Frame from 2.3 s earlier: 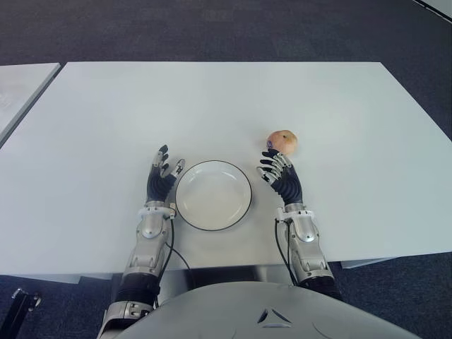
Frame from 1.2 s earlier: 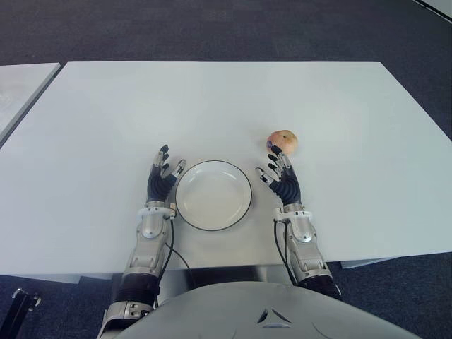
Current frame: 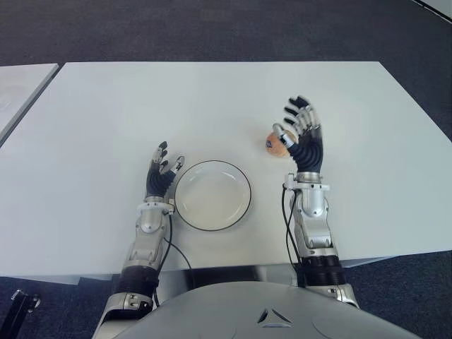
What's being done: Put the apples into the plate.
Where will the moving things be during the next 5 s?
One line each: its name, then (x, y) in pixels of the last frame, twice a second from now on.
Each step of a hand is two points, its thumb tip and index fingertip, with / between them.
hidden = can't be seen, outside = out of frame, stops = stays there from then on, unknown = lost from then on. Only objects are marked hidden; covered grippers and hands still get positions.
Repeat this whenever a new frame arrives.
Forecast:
right robot hand: (275, 126)/(298, 97) (265, 108)/(307, 61) (265, 87)/(315, 34) (258, 103)/(295, 58) (254, 119)/(280, 81) (256, 127)/(279, 93) (257, 132)/(278, 100) (258, 131)/(280, 100) (255, 136)/(276, 105) (254, 140)/(274, 110) (254, 143)/(273, 113)

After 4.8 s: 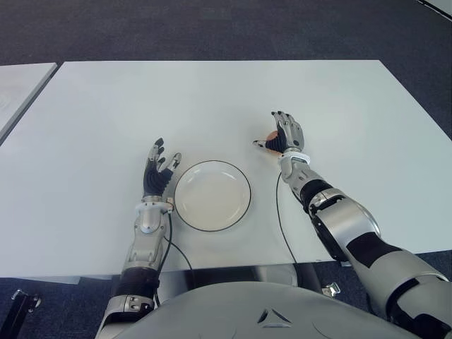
right robot hand: (254, 143)/(273, 113) (254, 143)/(275, 114) (256, 144)/(278, 115) (258, 145)/(282, 117) (258, 146)/(280, 120) (257, 148)/(278, 124) (256, 149)/(275, 127) (255, 150)/(274, 129) (255, 152)/(273, 130) (257, 154)/(275, 133) (259, 156)/(278, 135)

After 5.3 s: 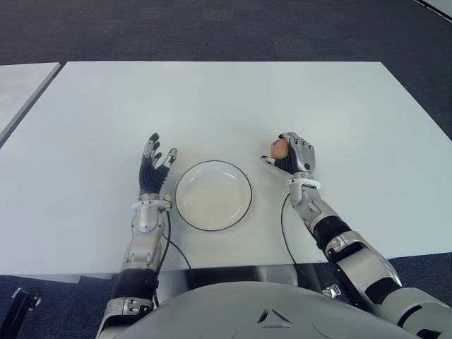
red-yellow apple: (285, 150) (285, 153) (285, 154) (284, 155) (282, 156) (282, 156) (282, 151) (288, 132) (293, 118) (296, 110) (281, 108)
left robot hand: (175, 149)/(156, 133) (173, 150)/(153, 135) (171, 150)/(151, 135) stops
right robot hand: (261, 157)/(279, 136) (261, 162)/(279, 139) (260, 164)/(278, 141) (259, 166)/(277, 142) (258, 167)/(275, 143) (257, 166)/(275, 143) (257, 160)/(277, 138) (262, 135)/(285, 116) (270, 114)/(292, 100) (277, 103)/(294, 89) (261, 108)/(276, 84)

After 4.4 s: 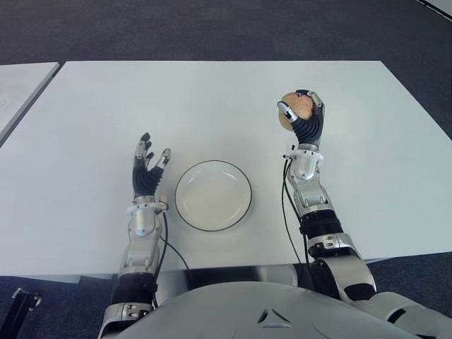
red-yellow apple: (297, 112) (289, 102) (249, 131) (230, 153) (227, 164) (223, 173) (222, 175) (220, 177) (219, 179) (220, 182) (226, 189)
right robot hand: (278, 104)/(297, 92) (270, 100)/(285, 78) (227, 142)/(241, 109) (212, 176)/(215, 135) (210, 187)/(212, 147) (207, 197)/(209, 158) (206, 198)/(207, 160) (206, 202)/(205, 163) (206, 205)/(203, 166) (208, 209)/(204, 170) (212, 212)/(203, 170)

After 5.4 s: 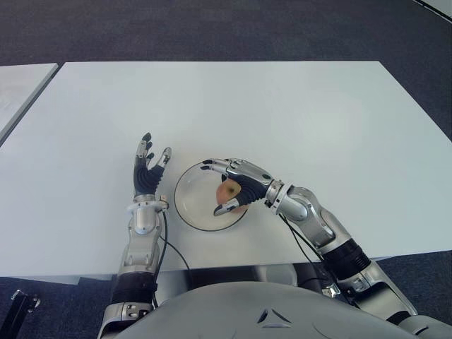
red-yellow apple: (233, 196) (223, 208) (217, 213) stops
right robot hand: (215, 214)/(201, 167) (214, 212)/(202, 166) (218, 203)/(207, 157) (224, 189)/(216, 142) (251, 151)/(251, 102) (285, 123)/(296, 90) (301, 118)/(304, 98) (297, 119)/(300, 102) (270, 138)/(285, 119) (266, 151)/(279, 131) (263, 157)/(275, 137)

